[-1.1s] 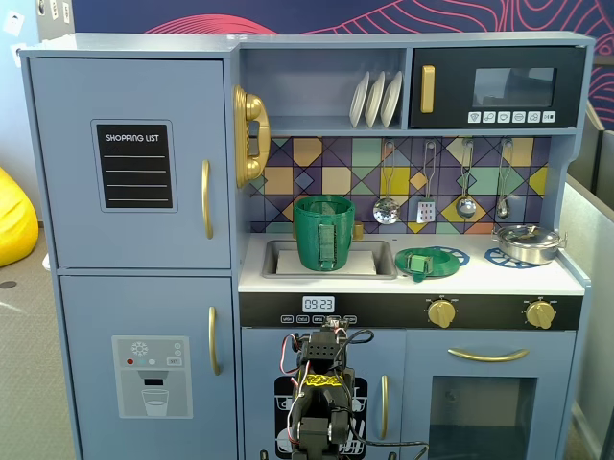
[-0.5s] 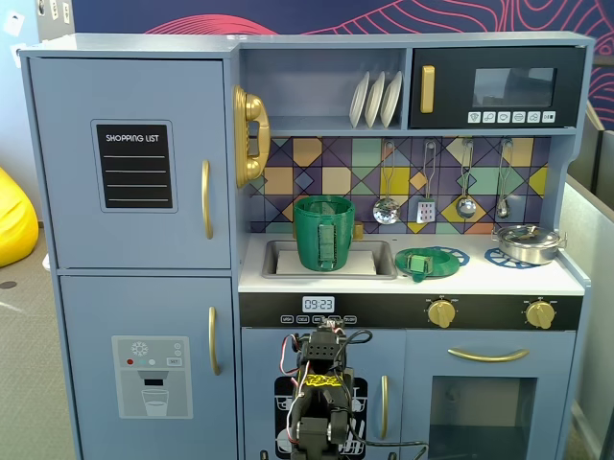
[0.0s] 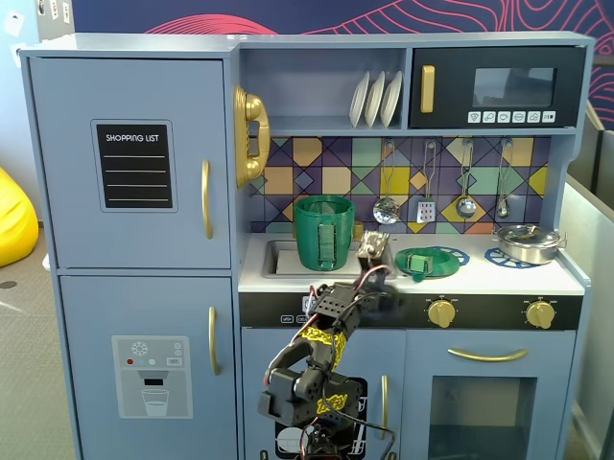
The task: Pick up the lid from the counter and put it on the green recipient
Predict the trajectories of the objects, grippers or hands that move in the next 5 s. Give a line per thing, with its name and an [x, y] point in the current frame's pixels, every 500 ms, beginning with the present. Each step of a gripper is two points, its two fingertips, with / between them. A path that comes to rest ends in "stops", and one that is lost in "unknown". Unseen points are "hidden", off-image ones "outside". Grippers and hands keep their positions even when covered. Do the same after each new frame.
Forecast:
green round lid: [428, 263] [428, 263] [428, 263] [428, 263] [417, 232] [379, 197] [341, 186] [329, 194] [325, 197] [325, 200] [324, 203]
black robot gripper: [397, 292]/[382, 291] [427, 267]/[401, 269] [438, 260]/[410, 264] [429, 261]/[412, 263] [417, 233]/[401, 234] [381, 199]/[365, 199] [346, 187]/[329, 187] [337, 194]/[320, 194] [337, 199]/[317, 198] [341, 207]/[317, 206] [345, 214]/[317, 213]

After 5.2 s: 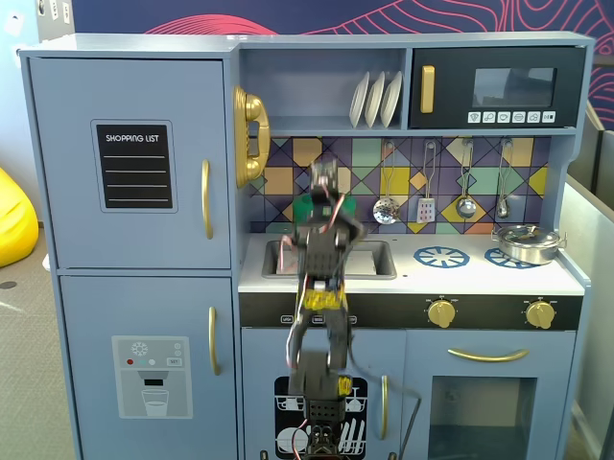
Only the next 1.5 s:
black robot gripper: [347, 218]/[317, 216] [345, 322]/[327, 321] [335, 342]/[325, 342] [335, 342]/[325, 342]

